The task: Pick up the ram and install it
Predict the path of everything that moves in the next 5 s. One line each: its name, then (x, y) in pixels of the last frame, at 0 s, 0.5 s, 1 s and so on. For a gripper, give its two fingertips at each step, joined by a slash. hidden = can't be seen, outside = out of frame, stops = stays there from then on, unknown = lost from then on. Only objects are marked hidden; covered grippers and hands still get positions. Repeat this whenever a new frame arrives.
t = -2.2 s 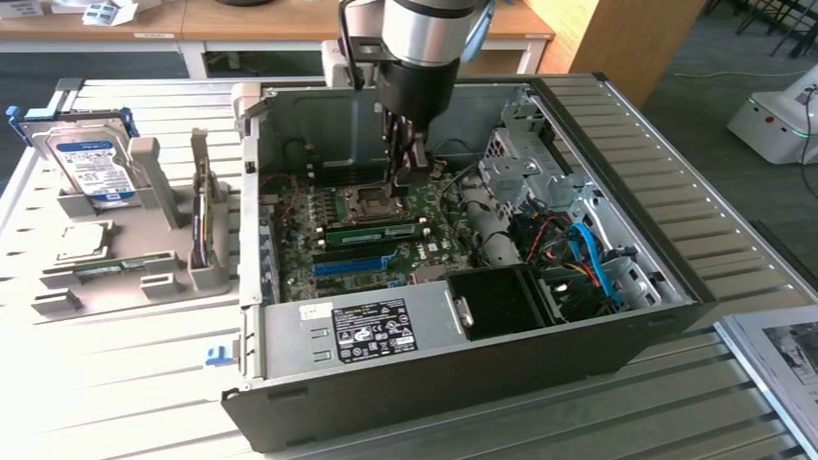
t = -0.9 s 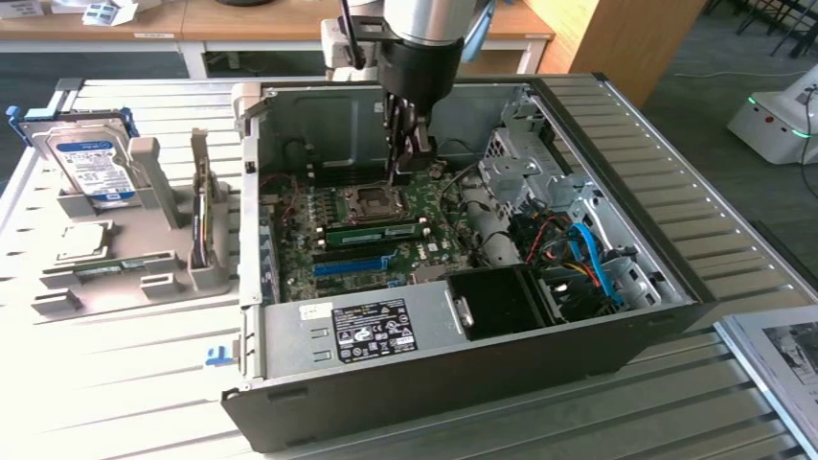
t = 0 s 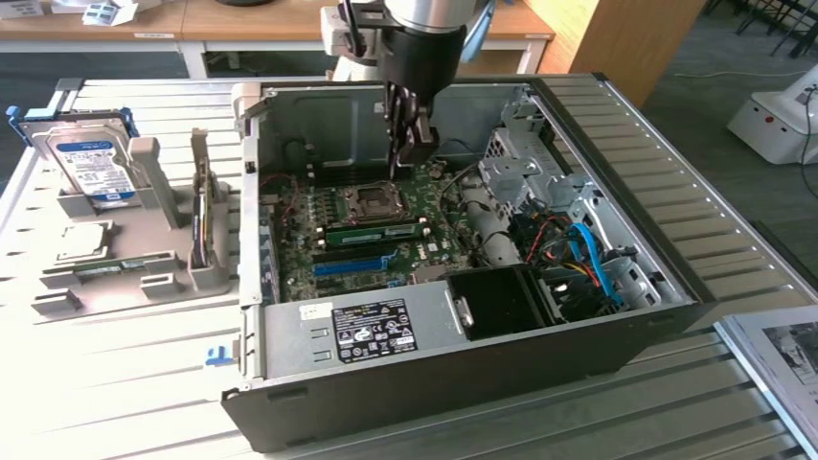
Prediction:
robot gripper: (392, 179)/(391, 174) (392, 177)/(391, 173) (392, 176)/(391, 171) (391, 174)/(390, 170) (391, 173)/(390, 169) (391, 172)/(390, 168) (392, 172)/(390, 168) (392, 171)/(391, 168) (394, 171)/(392, 167) (402, 170)/(401, 166) (411, 169)/(410, 166)

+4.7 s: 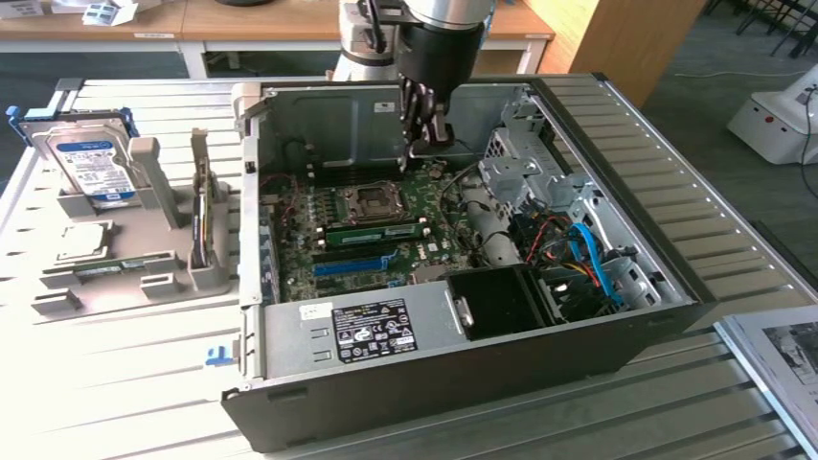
robot gripper: (405, 170)/(404, 166) (415, 169)/(413, 165) (424, 168)/(423, 165) (429, 168)/(427, 164) (429, 167)/(428, 164) (429, 168)/(428, 164) (429, 171)/(428, 167) (428, 175)/(427, 171) (427, 180)/(426, 176) (425, 184)/(424, 180) (424, 188)/(423, 185)

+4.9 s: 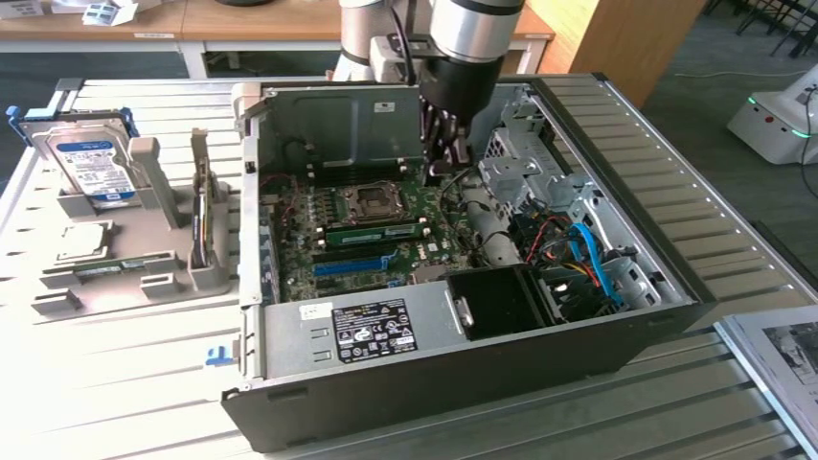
robot gripper: (424, 188)/(423, 184) (424, 191)/(422, 187) (423, 194)/(422, 190) (423, 197)/(421, 193) (422, 200)/(421, 196) (421, 203)/(420, 199) (421, 205)/(420, 201) (420, 208)/(419, 204) (420, 211)/(418, 207) stops

